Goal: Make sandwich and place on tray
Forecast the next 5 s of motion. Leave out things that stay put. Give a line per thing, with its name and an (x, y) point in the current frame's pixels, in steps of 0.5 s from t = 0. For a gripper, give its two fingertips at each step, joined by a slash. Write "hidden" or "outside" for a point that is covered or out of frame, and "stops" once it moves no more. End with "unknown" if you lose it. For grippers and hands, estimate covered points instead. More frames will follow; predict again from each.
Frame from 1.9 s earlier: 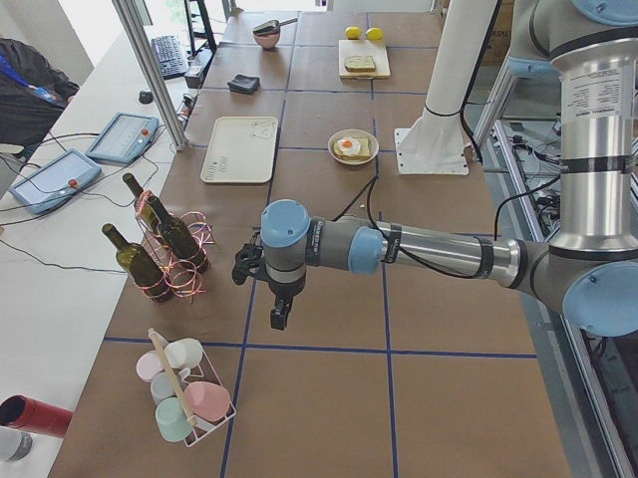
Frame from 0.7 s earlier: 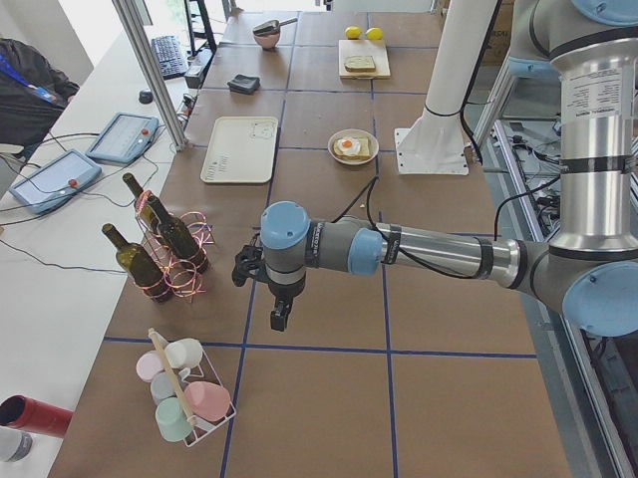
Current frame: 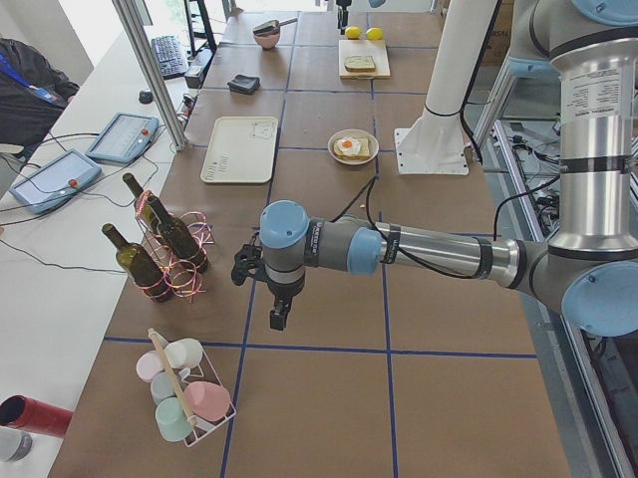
plain bread slice: (360, 63) (360, 63) (360, 63) (360, 63) (360, 63) (358, 64) (357, 66) (355, 69) (348, 86) (342, 103) (336, 120)
right gripper: (342, 34)/(342, 31) (348, 50)/(348, 46) (351, 57)/(351, 53) (353, 58)/(353, 55) (355, 60)/(355, 56) (353, 59)/(353, 57) (352, 59)/(352, 57) (349, 60)/(349, 58) (343, 76)/(343, 74) (337, 92)/(337, 90) (331, 109)/(331, 107)

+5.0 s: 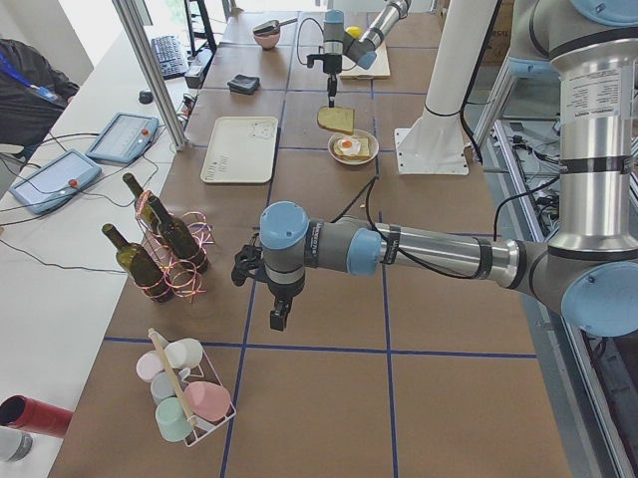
plain bread slice: (336, 119) (346, 134) (352, 143) (352, 142) (352, 142) hidden hidden hidden hidden hidden hidden
left gripper: (276, 331)/(280, 325) (277, 331)/(281, 325) (271, 323)/(275, 317) (253, 300)/(258, 294) (235, 277)/(240, 272) (261, 237)/(266, 233) (296, 195)/(300, 192) (323, 167)/(326, 164) (335, 167)/(338, 164) (346, 166)/(348, 163) (347, 166)/(348, 164)
right gripper: (331, 109)/(331, 107) (340, 122)/(340, 120) (339, 122)/(339, 119) (320, 95)/(320, 92) (301, 68)/(301, 65) outside outside outside outside outside outside

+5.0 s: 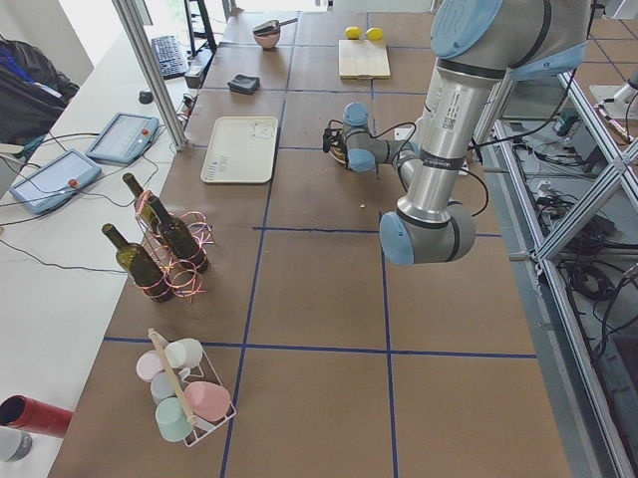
plain bread slice: hidden hidden (320, 137) (295, 135) (262, 132) (240, 132) (240, 135) hidden hidden hidden (240, 135)
round white plate: (353, 147) (338, 145) (324, 142) (296, 140) (263, 137) (240, 137) (240, 141) (240, 141) (240, 141) hidden (240, 141)
bread slice with fried egg: (352, 147) (338, 145) (323, 143) (295, 141) (262, 138) (240, 138) (240, 142) hidden hidden hidden (240, 142)
left gripper: (347, 166)/(348, 164) (334, 164)/(335, 162) (321, 162)/(322, 160) (293, 158)/(294, 156) (261, 154)/(262, 152) (237, 153)/(238, 150) (233, 158)/(235, 155) (229, 166)/(232, 163) (224, 175)/(229, 172) (228, 204)/(233, 201) (255, 298)/(260, 293)

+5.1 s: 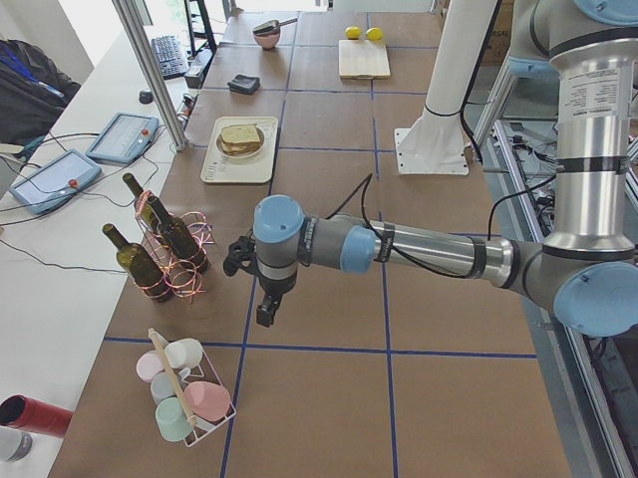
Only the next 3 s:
left gripper: (263, 326)/(268, 321) (274, 340)/(278, 334) (284, 354)/(287, 348) (287, 357)/(290, 351) (291, 360)/(294, 353) (291, 363)/(294, 356) (290, 366)/(293, 359)

